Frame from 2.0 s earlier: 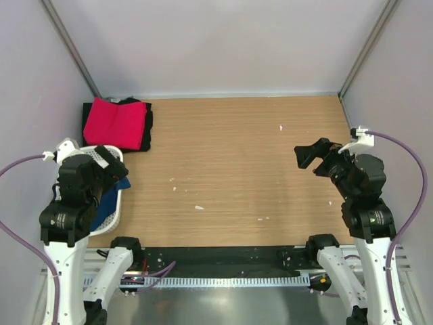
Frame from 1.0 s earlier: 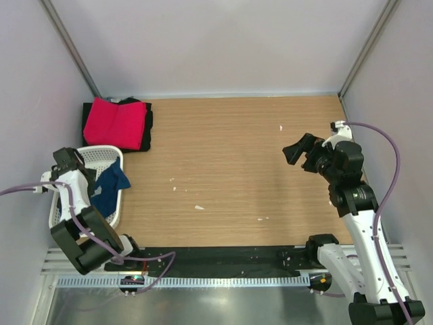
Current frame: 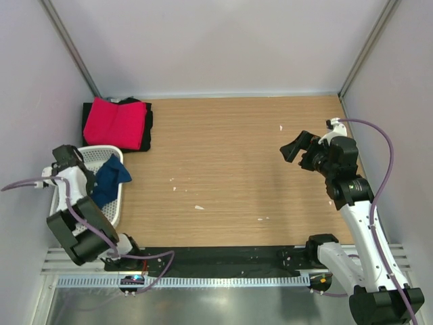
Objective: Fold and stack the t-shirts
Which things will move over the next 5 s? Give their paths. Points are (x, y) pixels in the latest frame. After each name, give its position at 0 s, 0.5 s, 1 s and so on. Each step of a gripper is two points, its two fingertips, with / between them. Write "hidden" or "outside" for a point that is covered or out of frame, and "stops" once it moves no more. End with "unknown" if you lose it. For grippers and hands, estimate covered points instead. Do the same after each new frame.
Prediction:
blue Mickey Mouse t-shirt: (103, 183) (140, 152) (245, 160) (228, 203) (227, 204) (227, 204) (226, 203) (224, 204) (222, 206) (220, 202) (225, 148)
robot's left gripper: (91, 189)/(91, 189) (117, 119)/(117, 119) (225, 145)/(225, 146) (211, 192)/(234, 197) (191, 186)/(208, 184) (204, 187)/(211, 187) (201, 186)/(201, 186) (179, 204)/(179, 204) (173, 212)/(174, 212) (161, 213)/(161, 213) (136, 111)/(136, 111)
robot's right gripper: (282, 148)/(302, 154) (295, 144)/(317, 153) (314, 141)/(338, 154) (291, 174)/(313, 183) (251, 175)/(270, 176) (237, 180)/(245, 179) (243, 173)/(243, 173) (236, 175)/(249, 175) (233, 182)/(242, 183) (245, 169)/(246, 169) (307, 67)/(308, 68)

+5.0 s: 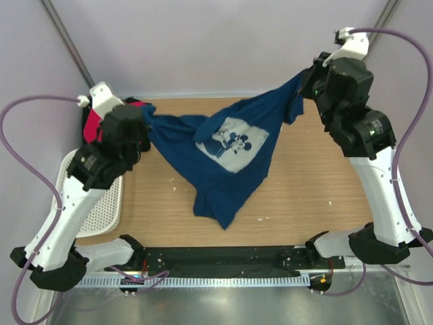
blue Mickey Mouse t-shirt: (225, 149) (226, 135) (224, 144) (221, 171) (218, 192) stops
robot's left gripper: (138, 118)/(138, 118) (108, 102)/(109, 102) (126, 158)/(126, 158) (145, 213)/(159, 205) (168, 161)/(192, 158) (196, 151)/(214, 152) (193, 153)/(207, 151) (203, 152)/(203, 152) (175, 162)/(175, 162) (162, 169)/(162, 169) (163, 169)/(163, 169)
robot's right gripper: (304, 72)/(304, 72) (325, 70)/(326, 70) (317, 93)/(318, 93) (288, 161)/(288, 161) (281, 163)/(281, 163) (279, 164)/(280, 164) (279, 164)/(279, 164) (279, 164)/(279, 164) (268, 154)/(270, 154) (257, 163)/(274, 163) (262, 184)/(269, 183)

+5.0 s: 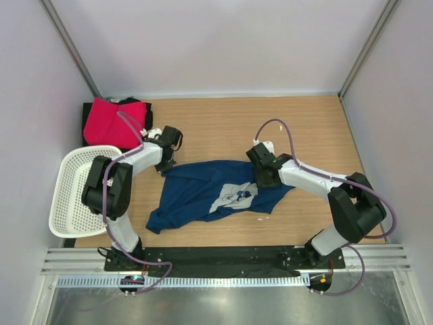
blue Mickey Mouse t-shirt: (217, 192) (217, 192) (216, 190) (213, 191) (212, 192) (212, 192) (212, 192) (212, 192) (214, 189) (213, 165) (234, 155)
robot's left gripper: (163, 169)/(163, 169) (163, 169)/(163, 169) (161, 154)/(161, 154) (155, 173)/(155, 173) (155, 176)/(155, 176) (155, 176)/(155, 176) (155, 176)/(155, 176) (155, 176)/(155, 176) (155, 169)/(155, 169) (137, 115)/(137, 115) (104, 124)/(104, 124)
robot's right gripper: (262, 184)/(269, 183) (262, 182)/(267, 181) (264, 153)/(264, 153) (255, 178)/(263, 177) (254, 167)/(267, 165) (252, 169)/(264, 167) (253, 172)/(262, 170) (253, 172)/(258, 171) (261, 163)/(261, 163) (281, 83)/(281, 83) (362, 72)/(362, 72)

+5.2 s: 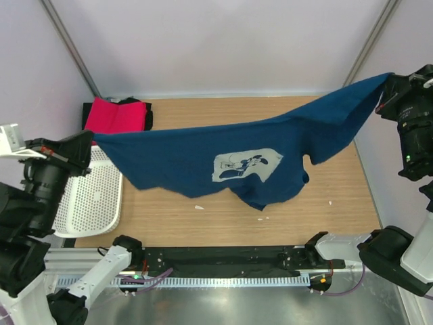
blue Mickey Mouse t-shirt: (242, 150) (220, 152) (244, 121) (263, 109) (229, 158) (224, 162) (225, 151) (225, 150) (225, 151) (225, 151) (225, 158)
robot's left gripper: (91, 127)/(91, 127) (128, 113)/(128, 113) (132, 71)/(132, 71) (98, 105)/(98, 105) (111, 97)/(112, 97) (143, 110)/(143, 110) (156, 109)/(156, 109) (152, 96)/(154, 95) (161, 127)/(181, 119) (166, 164)/(183, 156) (162, 183)/(178, 174)
robot's right gripper: (387, 73)/(387, 73) (325, 61)/(325, 61) (329, 40)/(329, 40) (432, 50)/(432, 50) (363, 52)/(364, 52) (309, 80)/(309, 80) (287, 88)/(287, 88) (276, 76)/(280, 76) (267, 123)/(289, 127) (264, 156)/(284, 161) (278, 166)/(298, 172)

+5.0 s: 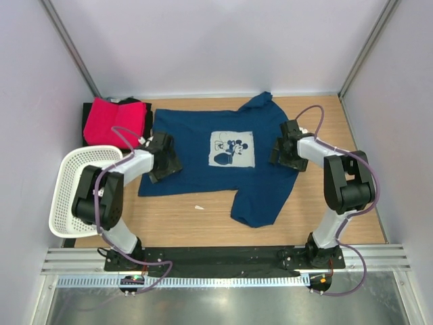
blue Mickey Mouse t-shirt: (225, 157) (223, 167) (223, 169) (226, 172) (237, 183) (238, 190) (237, 194) stops
robot's left gripper: (162, 180)/(178, 172) (157, 203)/(175, 197) (171, 167)/(188, 161) (169, 173)/(187, 168) (168, 179)/(186, 174) (169, 197)/(184, 194) (164, 214)/(178, 210) (164, 169)/(179, 163) (158, 164)/(172, 158) (160, 166)/(174, 159) (163, 163)/(177, 157)
robot's right gripper: (276, 165)/(297, 171) (289, 171)/(310, 176) (252, 164)/(270, 166) (259, 176)/(277, 178) (272, 202)/(292, 208) (273, 194)/(294, 200) (281, 140)/(299, 149) (275, 136)/(288, 142) (278, 139)/(280, 140) (267, 126)/(267, 126) (244, 113)/(258, 118)

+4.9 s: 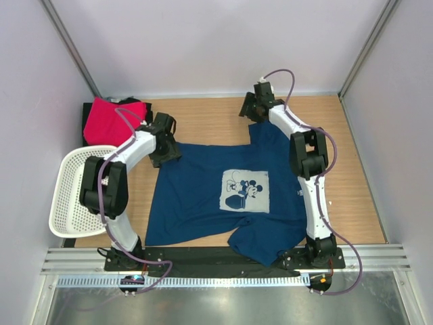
blue Mickey Mouse t-shirt: (235, 193) (235, 193) (235, 193) (235, 193) (235, 193) (235, 193) (235, 191) (234, 166) (239, 143) (237, 135) (256, 142)
robot's left gripper: (163, 166)/(176, 160) (165, 152)/(178, 146) (162, 153)/(175, 147) (160, 152)/(173, 146) (160, 144)/(172, 139) (163, 145)/(170, 141) (168, 139)/(168, 139) (167, 103)/(167, 103) (161, 97)/(161, 97) (157, 101)/(157, 101) (102, 104)/(103, 104)
robot's right gripper: (241, 115)/(253, 119) (276, 103)/(287, 108) (272, 115)/(281, 118) (277, 117)/(277, 117) (277, 116)/(277, 116) (277, 116)/(277, 116) (278, 113)/(278, 113) (293, 67)/(293, 67) (304, 48)/(304, 48) (306, 64)/(306, 64) (413, 62)/(413, 62)

